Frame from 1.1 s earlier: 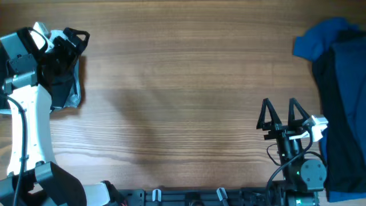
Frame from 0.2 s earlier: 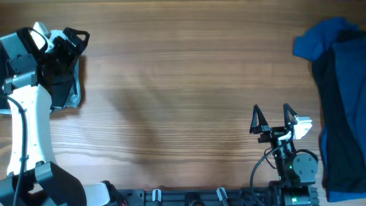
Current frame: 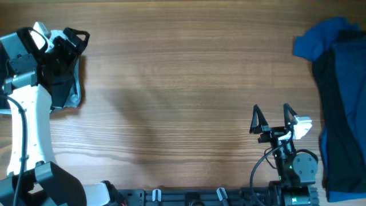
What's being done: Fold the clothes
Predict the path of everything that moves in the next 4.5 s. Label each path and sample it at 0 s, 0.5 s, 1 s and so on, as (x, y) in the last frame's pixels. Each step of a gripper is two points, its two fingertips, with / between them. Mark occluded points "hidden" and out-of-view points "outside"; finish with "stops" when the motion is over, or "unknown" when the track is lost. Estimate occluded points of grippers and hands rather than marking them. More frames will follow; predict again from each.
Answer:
robot's left gripper: (74, 56)/(88, 35) (74, 56)/(88, 35) (76, 57)/(90, 36) (110, 70)/(136, 61) (114, 103)/(137, 99) (114, 114)/(137, 111) (106, 108)/(137, 113) (103, 107)/(134, 112) stops

